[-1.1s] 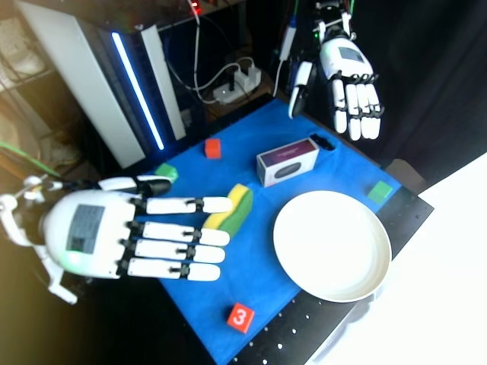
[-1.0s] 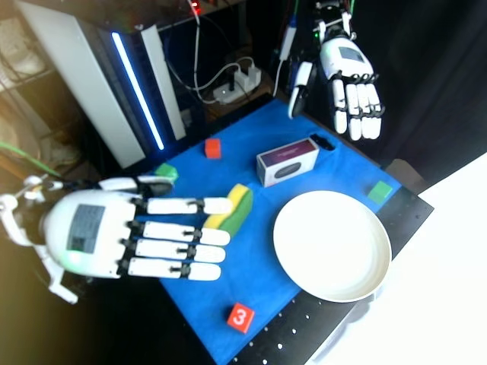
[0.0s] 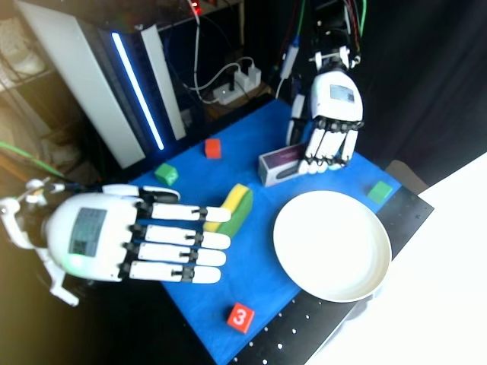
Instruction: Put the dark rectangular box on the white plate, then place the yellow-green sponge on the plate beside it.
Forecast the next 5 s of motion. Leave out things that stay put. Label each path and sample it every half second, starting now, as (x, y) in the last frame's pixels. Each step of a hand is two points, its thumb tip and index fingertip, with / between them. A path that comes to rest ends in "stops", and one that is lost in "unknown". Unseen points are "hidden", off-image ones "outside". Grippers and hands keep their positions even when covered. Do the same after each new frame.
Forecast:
dark purple and white rectangular box: (289, 163) (318, 164) (347, 213) (345, 244) (344, 246) stops
yellow-green sponge: (228, 214) (228, 214) (228, 214) (228, 214) (228, 214) (228, 214) (260, 195) (313, 197) (325, 220) (326, 225) (326, 225)
left robot hand: (179, 198)/(231, 215) (182, 198)/(233, 215) (188, 198)/(240, 216) (191, 200)/(241, 218) (196, 199)/(245, 219) (214, 209)/(249, 225) (245, 195)/(273, 205) (297, 195)/(332, 206) (292, 172)/(382, 184) (235, 156)/(312, 162) (189, 155)/(242, 167)
right robot hand: (289, 146)/(302, 173) (313, 141)/(338, 159) (338, 191)/(372, 207) (324, 189)/(392, 229) (301, 143)/(360, 167) (287, 123)/(339, 138) (291, 117)/(345, 125) (292, 117)/(347, 125) (290, 118)/(346, 128) (290, 102)/(347, 106) (288, 90)/(348, 87)

